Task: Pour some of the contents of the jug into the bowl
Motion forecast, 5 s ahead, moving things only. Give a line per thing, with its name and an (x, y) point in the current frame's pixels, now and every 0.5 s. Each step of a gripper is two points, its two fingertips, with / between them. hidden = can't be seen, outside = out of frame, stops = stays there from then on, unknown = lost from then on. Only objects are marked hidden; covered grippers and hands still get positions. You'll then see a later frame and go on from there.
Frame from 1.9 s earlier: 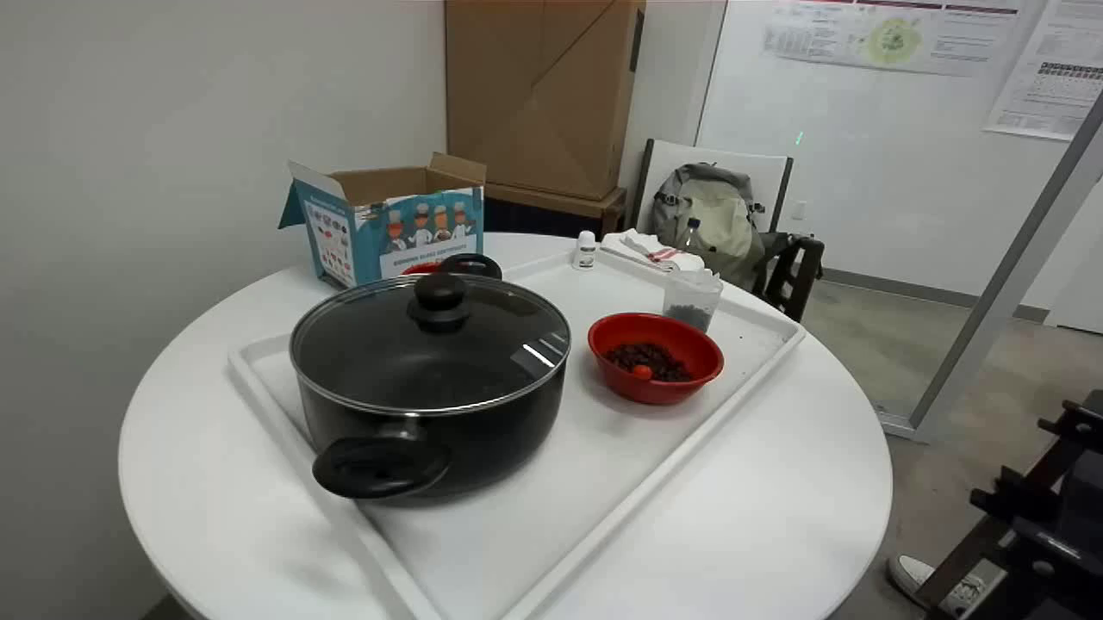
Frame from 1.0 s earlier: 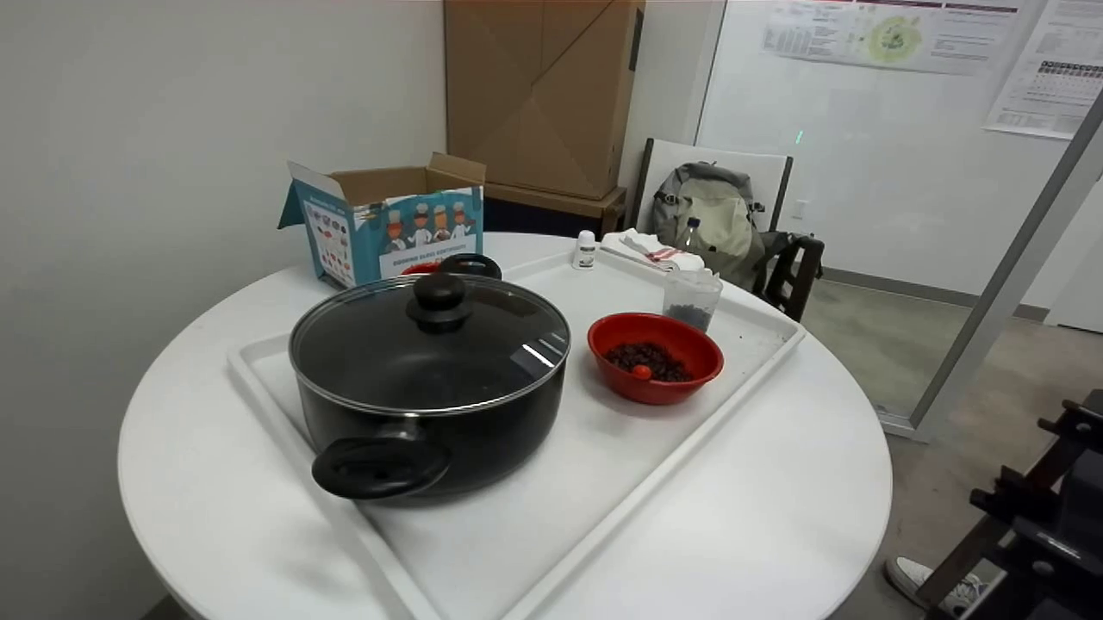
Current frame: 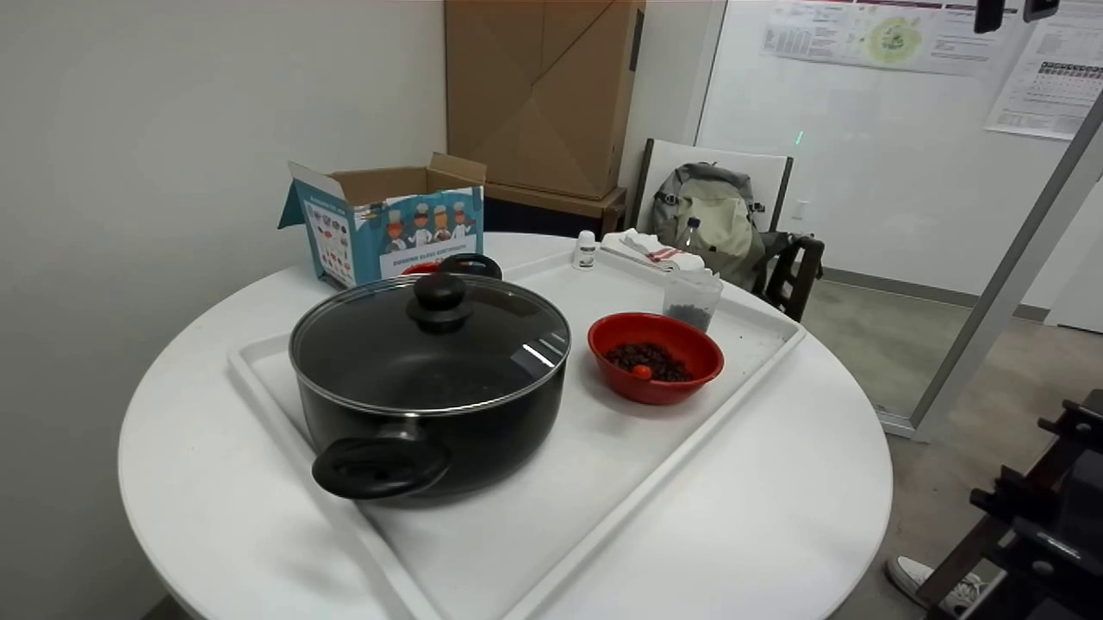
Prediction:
gripper: (989, 31)/(1036, 21) (992, 47)/(1058, 30) (968, 90)/(1055, 67) (893, 102)/(974, 79) (812, 75)/(888, 63) (785, 104)/(856, 105) (766, 164)/(836, 163) (740, 185)/(805, 181) (719, 196)/(780, 190) (722, 209)/(783, 206) (728, 249)/(789, 255)

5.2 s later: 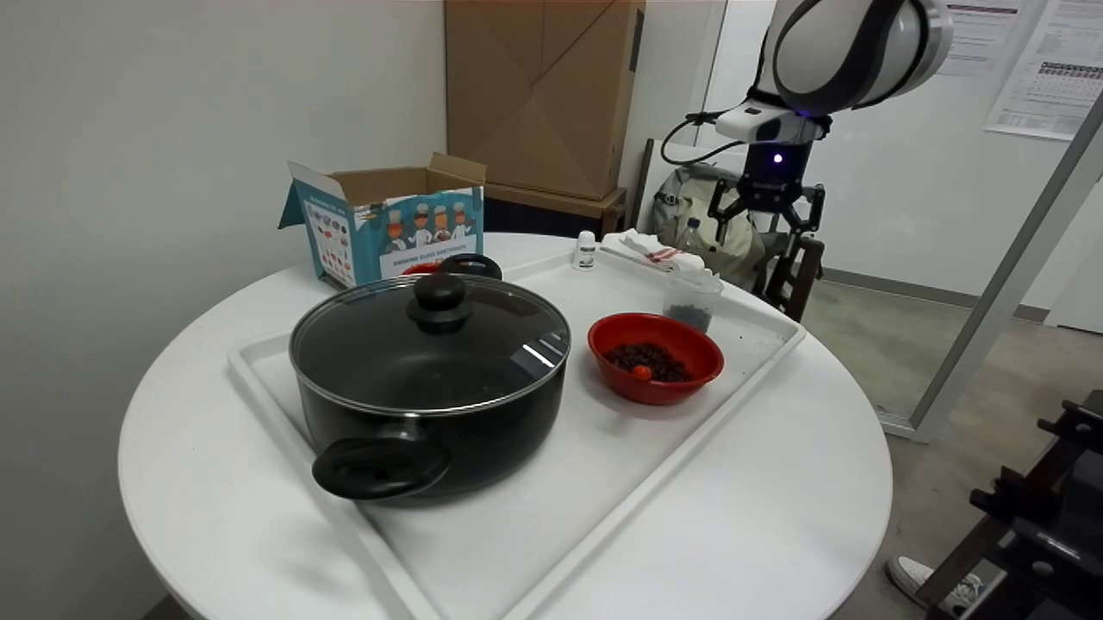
clear plastic jug: (691, 303) (691, 303) (691, 303) (691, 303) (691, 303) (691, 303) (688, 302) (685, 302) (676, 295) (658, 285) (641, 281)
gripper: (723, 246)/(783, 254) (721, 257)/(780, 266) (706, 261)/(760, 271) (690, 266)/(743, 277) (674, 275)/(726, 285) (663, 278)/(716, 287) (675, 286)/(705, 292) (683, 290)/(696, 292) (678, 282)/(692, 284) (659, 260)/(672, 260) (637, 249)/(651, 249)

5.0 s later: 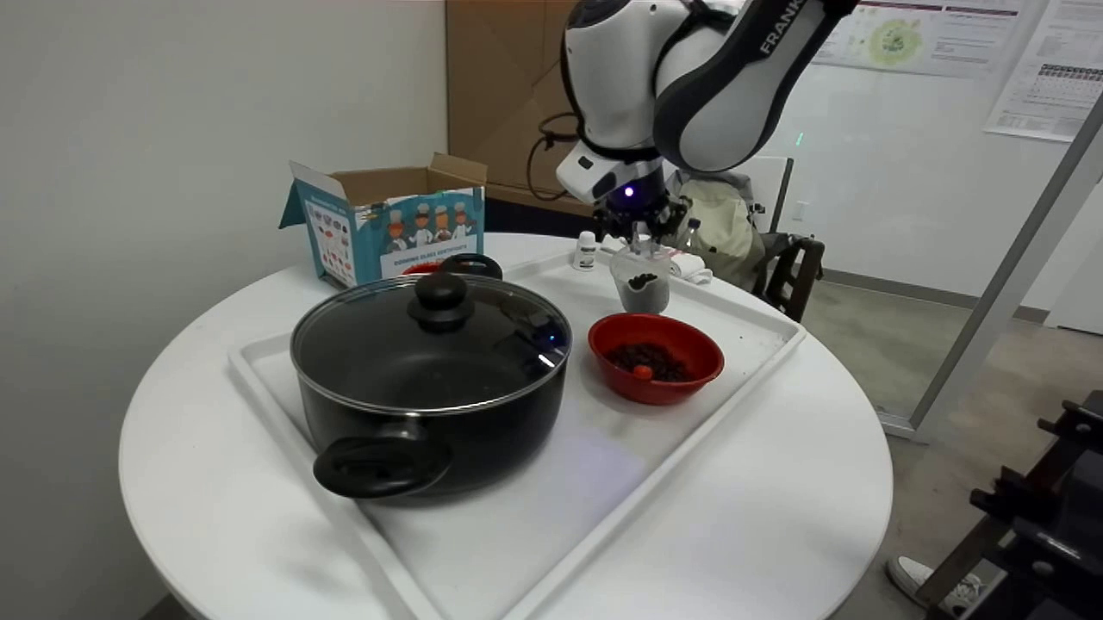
clear plastic jug: (641, 281) (644, 253) (643, 258) (644, 252) (657, 248) hidden hidden hidden hidden hidden hidden
gripper: (637, 249)/(651, 249) (641, 214)/(656, 212) (635, 212)/(651, 210) (636, 197)/(652, 197) (646, 190)/(664, 190) (650, 168)/(668, 168) (660, 154)/(679, 154) (666, 145)/(686, 144) (670, 131)/(690, 129) (673, 125)/(694, 124) (674, 153)/(693, 151)

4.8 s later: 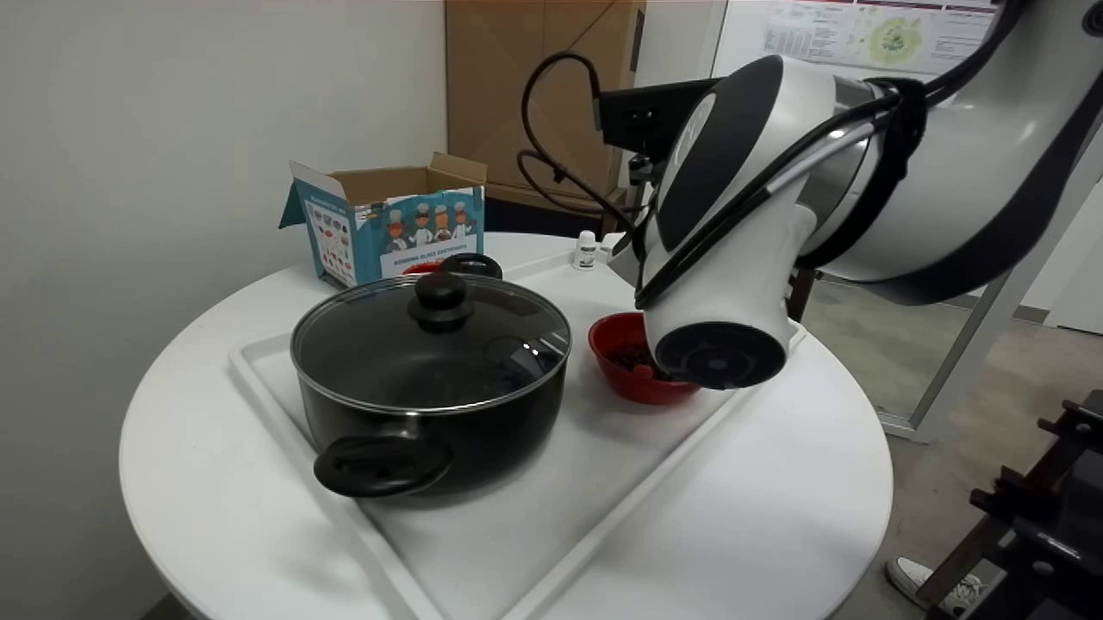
clear plastic jug: hidden hidden (707, 251) (719, 259) (718, 271) (698, 291) (683, 287) stops
gripper: (673, 135)/(693, 134) (681, 176)/(699, 175) (700, 204)/(716, 203) (719, 221)/(734, 222) (727, 246)/(740, 248) (705, 292)/(717, 295) (697, 288)/(709, 291) (702, 284)/(714, 287) (695, 289)/(715, 293) (683, 284)/(728, 292) (686, 243)/(734, 251)

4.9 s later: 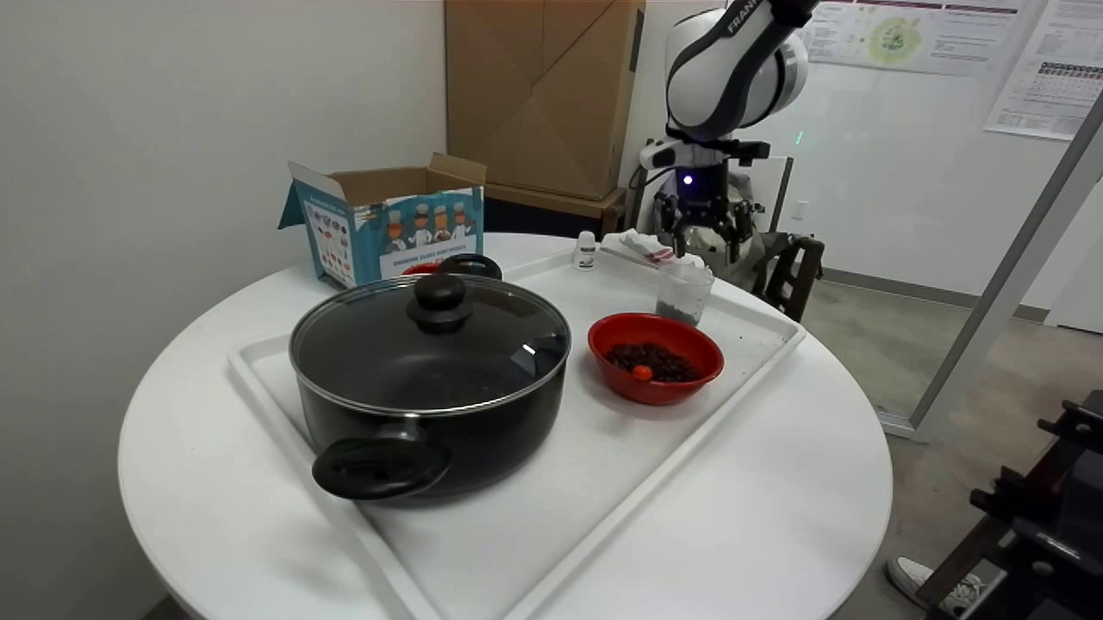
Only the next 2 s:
gripper: (684, 257)/(730, 264) (695, 209)/(745, 215) (693, 162)/(730, 171) (690, 110)/(705, 119) (712, 62)/(716, 67)

